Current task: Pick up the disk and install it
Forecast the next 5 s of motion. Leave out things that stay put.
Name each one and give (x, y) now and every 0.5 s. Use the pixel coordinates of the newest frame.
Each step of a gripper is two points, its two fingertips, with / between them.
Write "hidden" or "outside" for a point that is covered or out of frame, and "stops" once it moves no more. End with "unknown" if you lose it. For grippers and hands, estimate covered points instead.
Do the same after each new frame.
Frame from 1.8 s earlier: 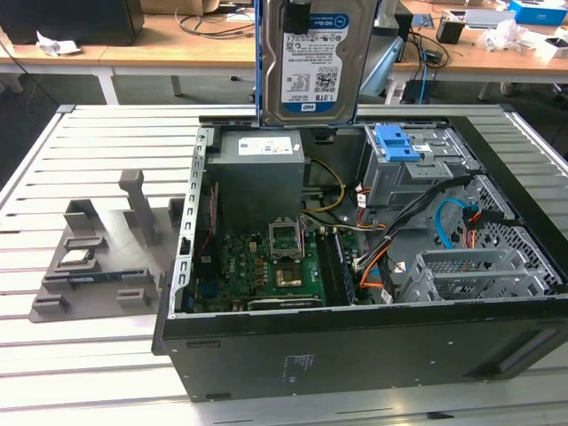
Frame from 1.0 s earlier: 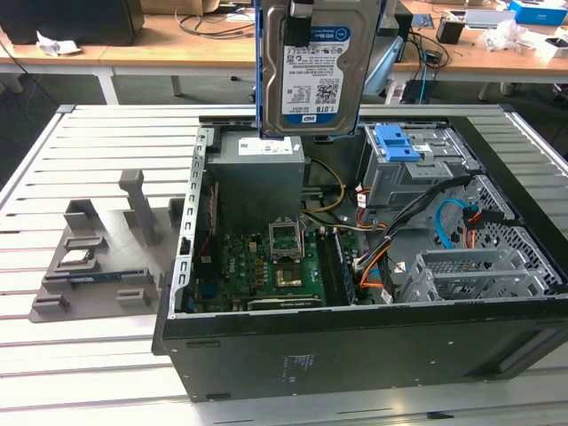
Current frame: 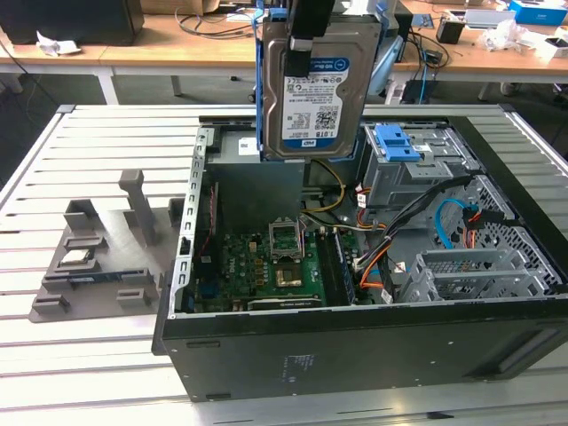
hard disk in blue caddy: (317, 89) (318, 93) (319, 98) (319, 103) (320, 107) (321, 112) (323, 117) (324, 122) (326, 130) (327, 137) (329, 143)
gripper: (298, 74)/(303, 88) (300, 78)/(305, 93) (301, 83)/(306, 99) (302, 88)/(307, 104) (303, 93)/(309, 110) (305, 98)/(310, 115) (306, 104)/(312, 122) (307, 109)/(313, 128) (309, 117)/(315, 136) (310, 123)/(316, 143) (311, 129)/(318, 149)

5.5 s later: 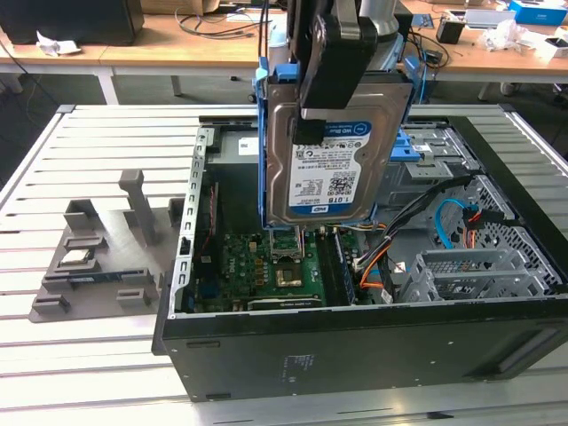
hard disk in blue caddy: (330, 150) (332, 158) (334, 165) (343, 172) (354, 178) (368, 181) (388, 181) (403, 181) (422, 181) (434, 181) (448, 181)
gripper: (313, 137)/(320, 159) (315, 147)/(322, 170) (317, 154)/(324, 178) (319, 162)/(326, 186) (338, 169)/(347, 195) (355, 169)/(364, 194) (370, 168)/(381, 193) (387, 167)/(399, 192) (405, 166)/(418, 191) (416, 166)/(430, 190) (432, 165)/(446, 189)

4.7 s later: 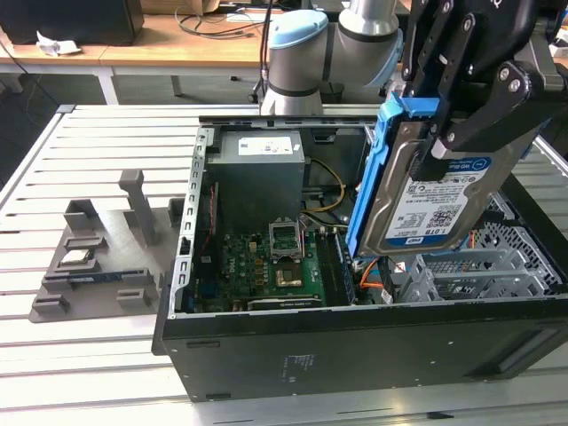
hard disk in blue caddy: (439, 181) (453, 181) (467, 181) (476, 182) (487, 185) (502, 189) (512, 195) (519, 202) (527, 202) stops
gripper: (421, 166)/(435, 190) (438, 165)/(453, 189) (452, 164)/(468, 189) (464, 164)/(481, 188) (472, 166)/(488, 190) (493, 168)/(509, 192) (500, 178)/(517, 201) (506, 181)/(523, 204) (518, 182)/(535, 204) stops

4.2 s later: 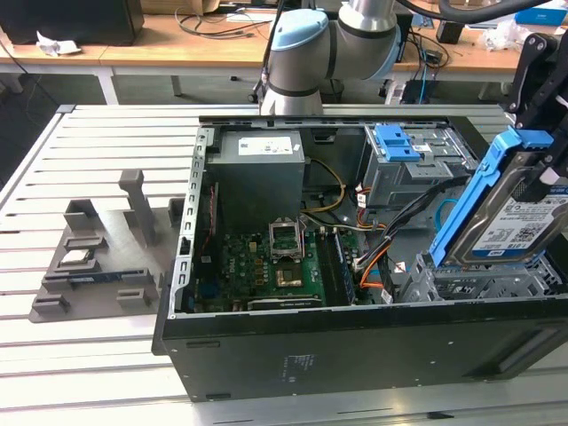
hard disk in blue caddy: (530, 202) (529, 203) (529, 205) (528, 206) (524, 210) (519, 215) (514, 220) (508, 226) (497, 240) (486, 253) (475, 266)
gripper: (518, 182)/(535, 204) (518, 182)/(535, 204) (519, 182)/(536, 204) (516, 185)/(533, 207) (513, 183)/(530, 205) (510, 185)/(526, 207) (504, 194)/(519, 216) (499, 202)/(513, 224) (494, 210)/(507, 231) (488, 218)/(502, 239) (486, 222)/(499, 243)

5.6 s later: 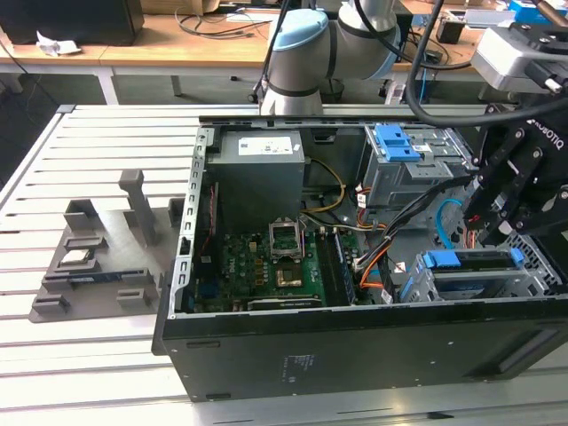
gripper: (484, 219)/(501, 246) (487, 225)/(496, 241) (491, 233)/(491, 233) (491, 233)/(491, 234) (491, 233)/(491, 234) (487, 226)/(496, 242) (508, 221)/(518, 236) (512, 223)/(522, 238) (507, 219)/(517, 234) (496, 203)/(504, 216) (497, 204)/(505, 217)

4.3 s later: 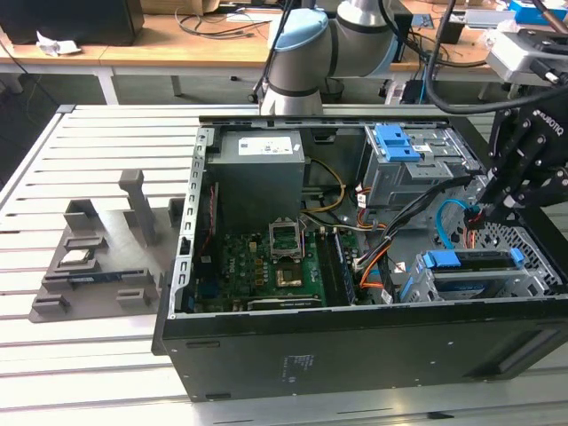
black power connector with coloured wires: (488, 218) (488, 218) (488, 218) (488, 218) (488, 218) (486, 219) (485, 220) (486, 222) (491, 230) (492, 235) (492, 240)
gripper: (500, 210)/(509, 224) (496, 203)/(505, 216) (497, 206)/(505, 219) (495, 210)/(504, 223) (495, 212)/(503, 225) (498, 216)/(501, 221) (498, 216)/(501, 220) (500, 221)/(503, 225) (506, 231)/(509, 236) (509, 239)/(512, 244) (509, 245)/(512, 250)

